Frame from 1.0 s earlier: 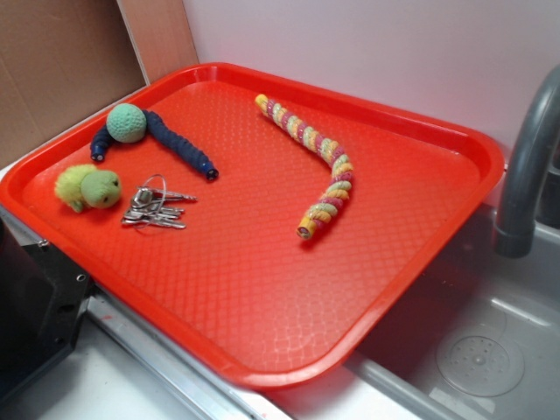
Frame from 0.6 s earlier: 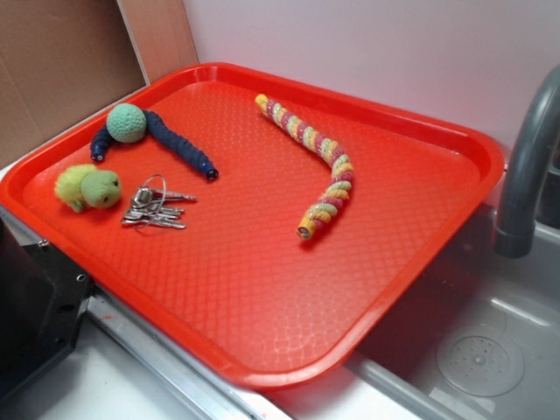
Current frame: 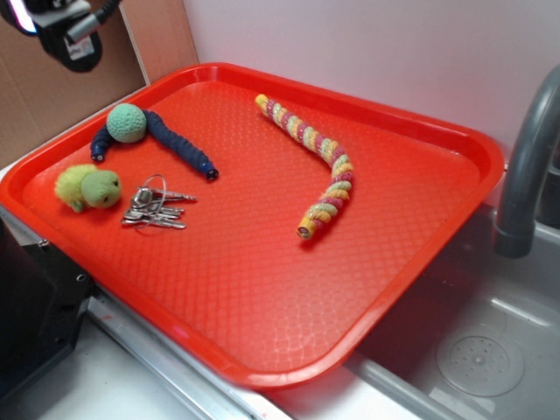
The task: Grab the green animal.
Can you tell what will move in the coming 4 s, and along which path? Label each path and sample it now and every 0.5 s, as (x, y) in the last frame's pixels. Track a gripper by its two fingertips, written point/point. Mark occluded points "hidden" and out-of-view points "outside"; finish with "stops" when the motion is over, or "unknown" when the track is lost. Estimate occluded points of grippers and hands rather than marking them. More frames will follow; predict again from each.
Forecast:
green plush turtle: (87, 188) (87, 188) (87, 188) (87, 188) (87, 188) (92, 184) (99, 180) (94, 150) (101, 86)
robot's right gripper: (43, 32)/(85, 58) (66, 64)/(95, 98) (93, 108)/(90, 150) (109, 139)/(86, 183) (115, 162)/(84, 206) (115, 174)/(90, 209) (115, 180)/(100, 206) (107, 155)/(113, 180) (102, 95)/(132, 111)

